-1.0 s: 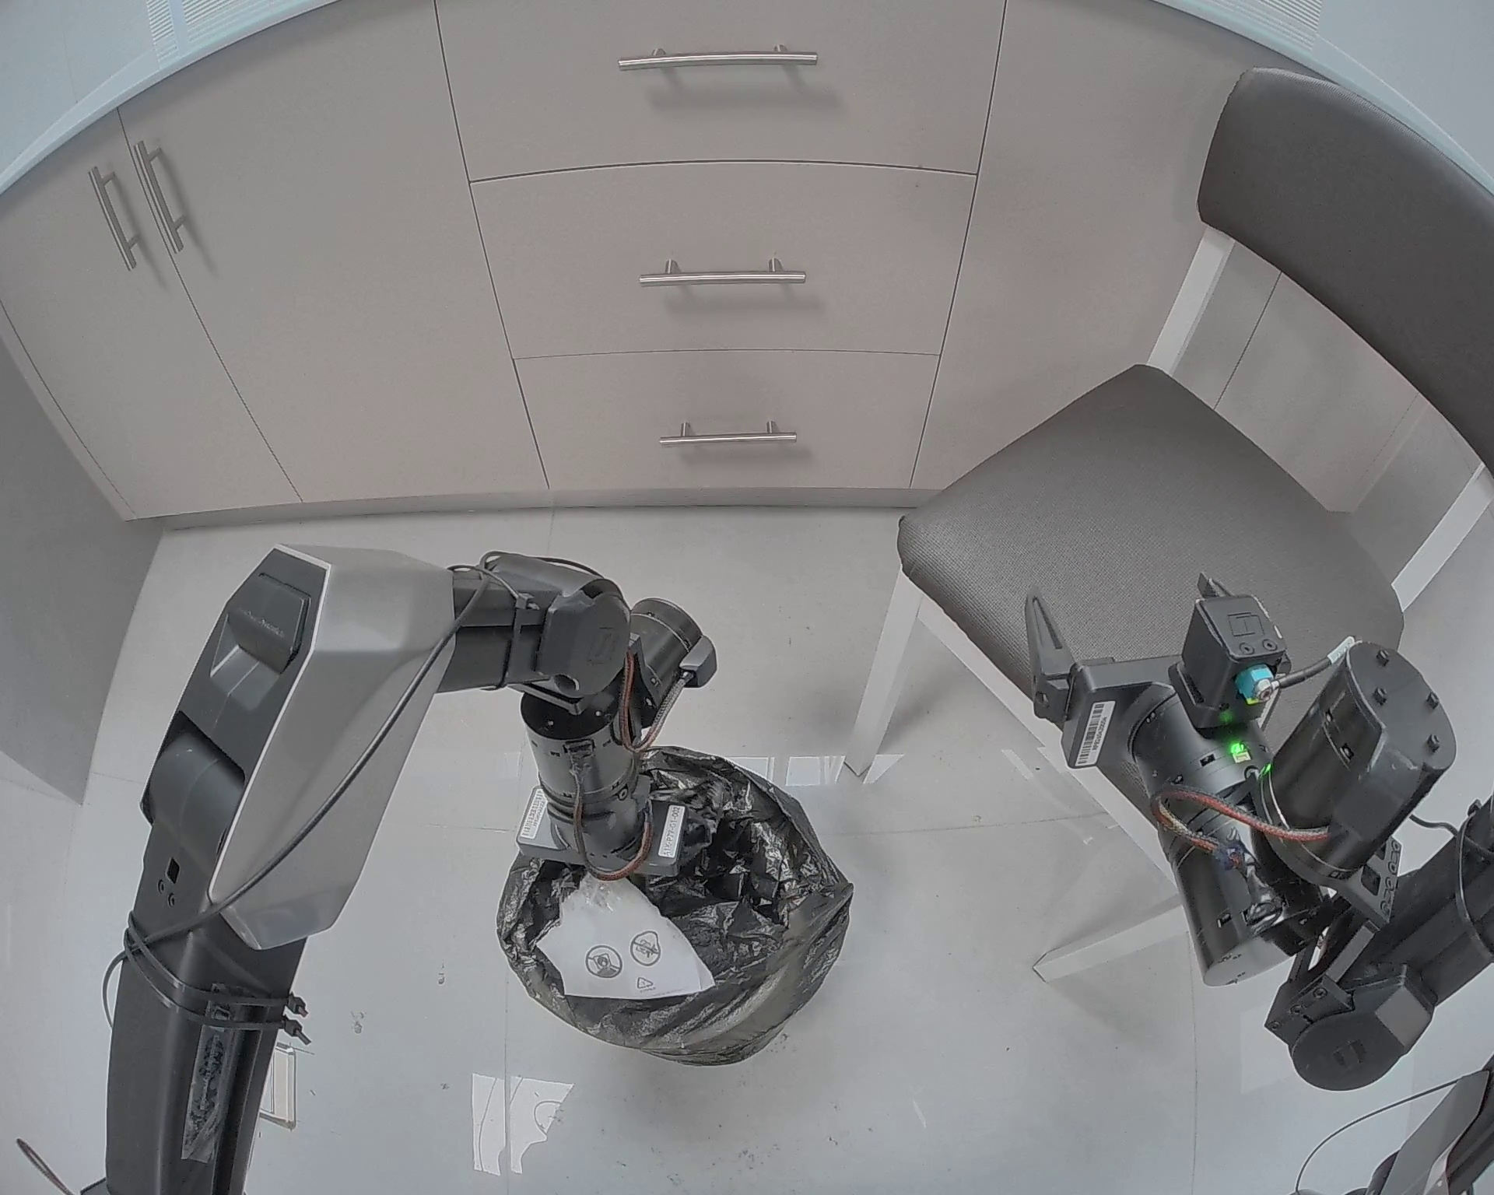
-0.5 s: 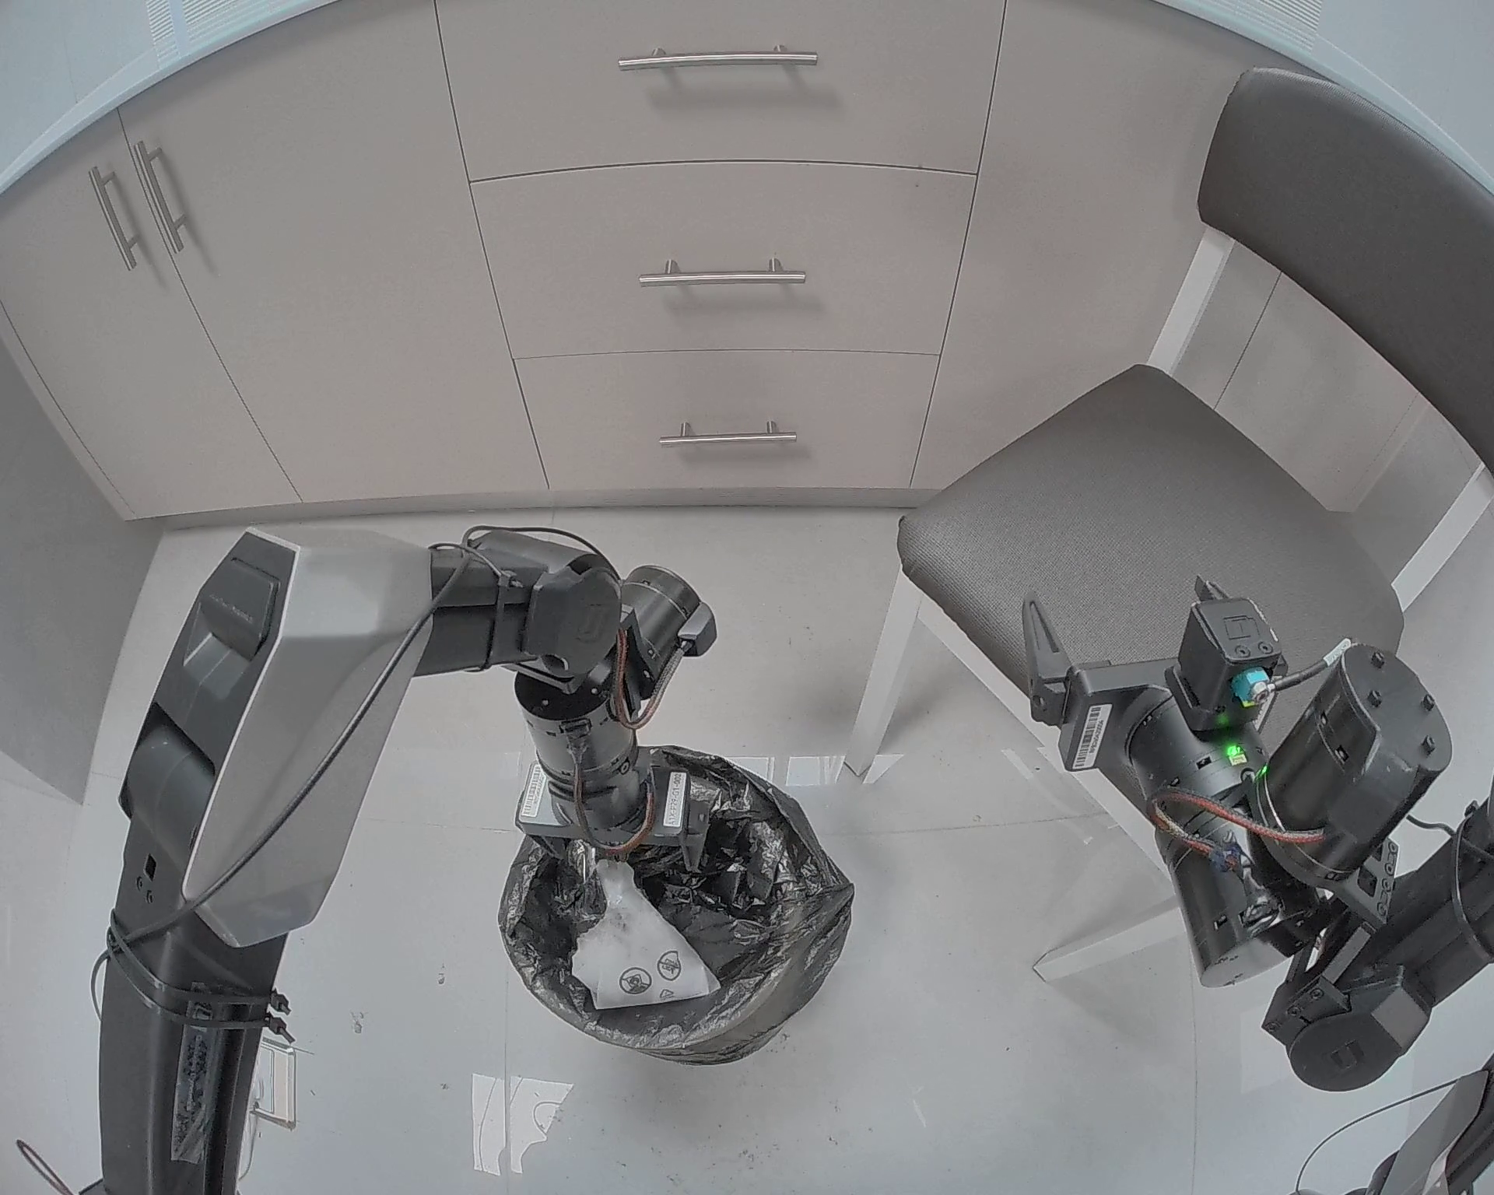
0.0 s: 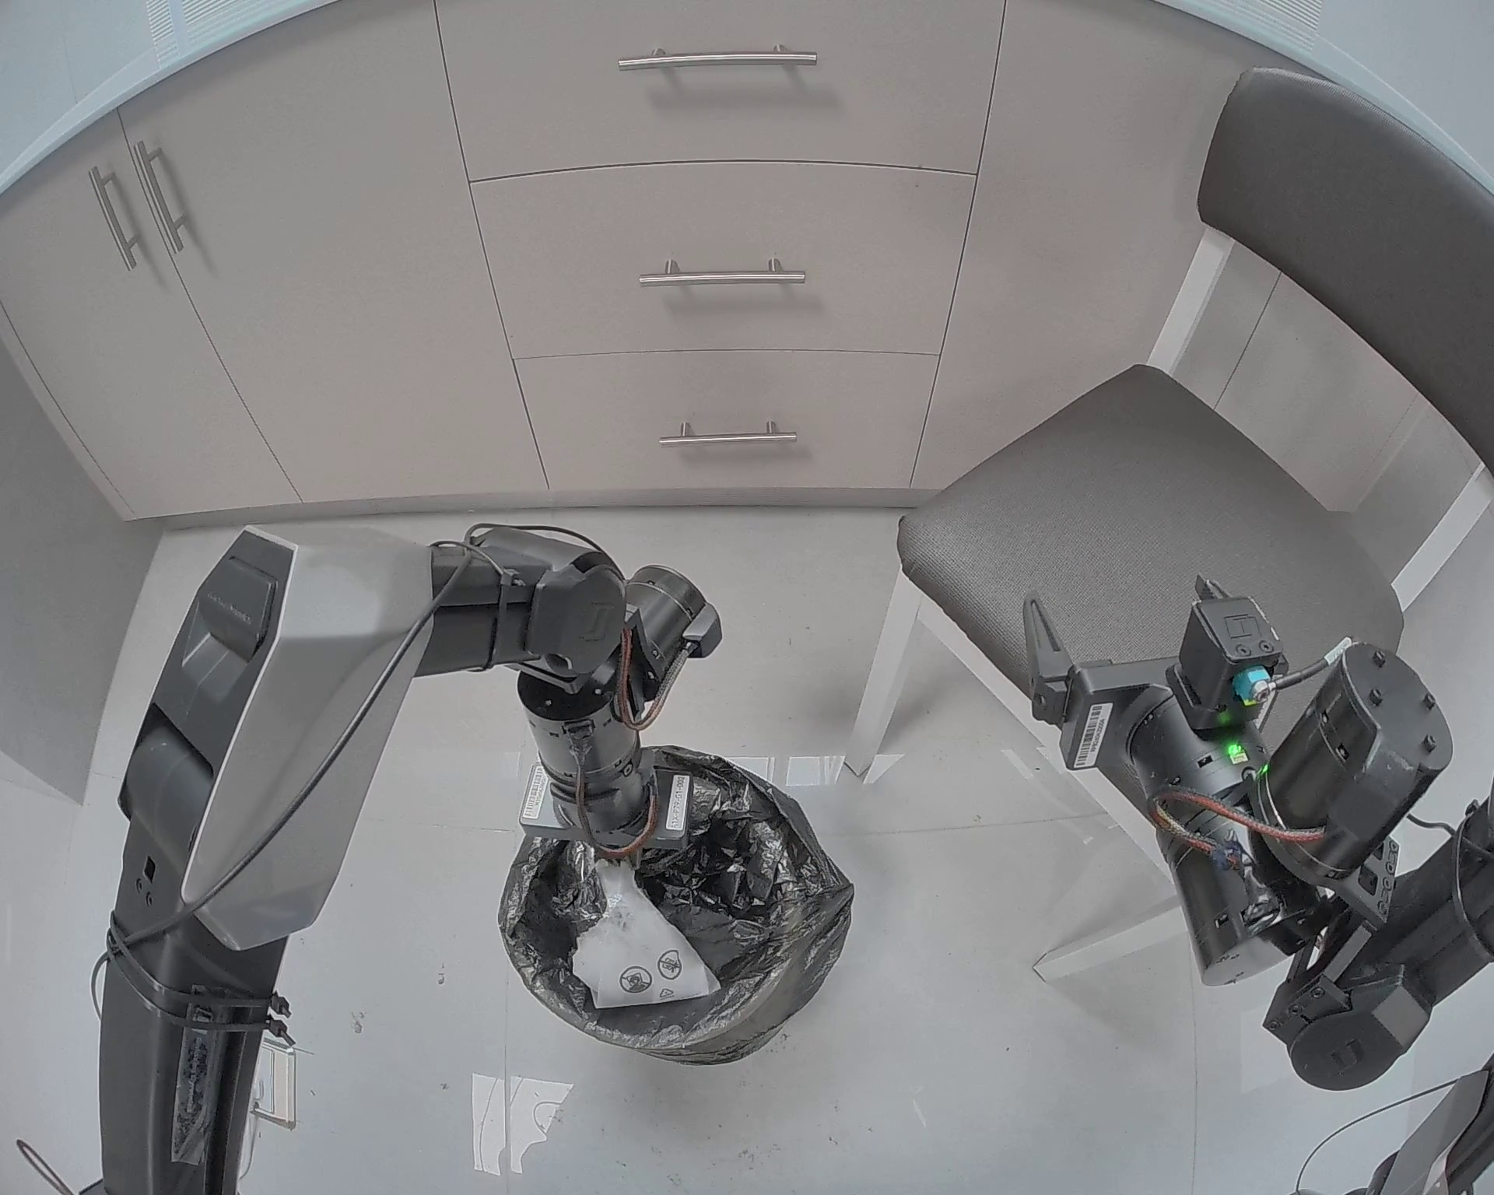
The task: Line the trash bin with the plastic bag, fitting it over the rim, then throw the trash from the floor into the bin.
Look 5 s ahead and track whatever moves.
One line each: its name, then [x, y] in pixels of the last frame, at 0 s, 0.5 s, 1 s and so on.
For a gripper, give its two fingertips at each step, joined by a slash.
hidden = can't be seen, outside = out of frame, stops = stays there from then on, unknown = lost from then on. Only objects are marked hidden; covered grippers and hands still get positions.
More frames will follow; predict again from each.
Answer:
white plastic wrapper: [635, 948] [635, 948] [630, 957] [640, 964] [650, 976] stops
robot's left gripper: [620, 859]/[634, 860] [611, 882]/[616, 883] [591, 895]/[595, 897] [607, 906]/[611, 908] [627, 937]/[632, 939] [643, 935]/[647, 936] [616, 853]/[622, 855] [349, 833]/[358, 833] outside outside outside
robot's right gripper: [1042, 585]/[1202, 573] [1044, 583]/[1203, 572] [1038, 589]/[1197, 577] [1037, 592]/[1195, 580] [1040, 591]/[1198, 579] [1052, 605]/[1209, 592] [1140, 579]/[1284, 579] [1332, 561]/[1450, 582] outside outside outside

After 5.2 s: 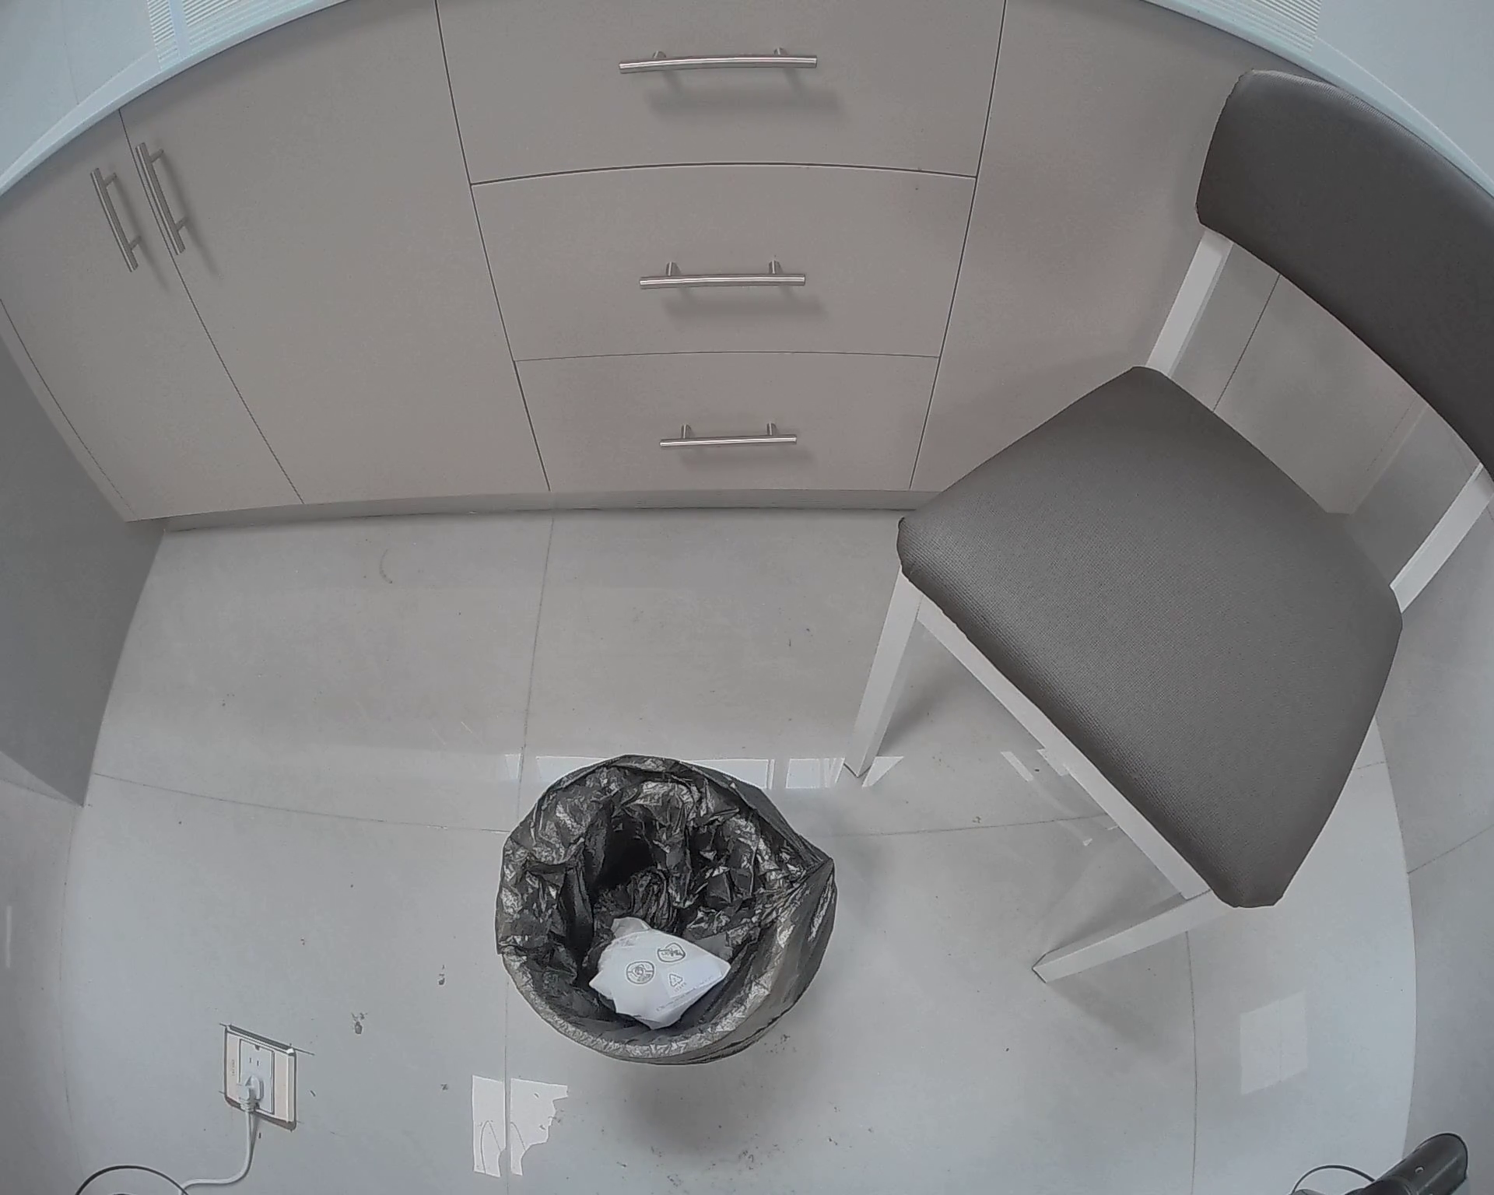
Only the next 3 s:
robot's left gripper: outside [11, 971]/[14, 972] [68, 1006]/[72, 1008] [99, 1022]/[104, 1024] [116, 1029]/[121, 1032] stops
robot's right gripper: outside outside [1449, 961]/outside [1447, 964]/outside [1426, 982]/outside [1399, 1010]/[1480, 955] [1401, 1009]/[1479, 957]

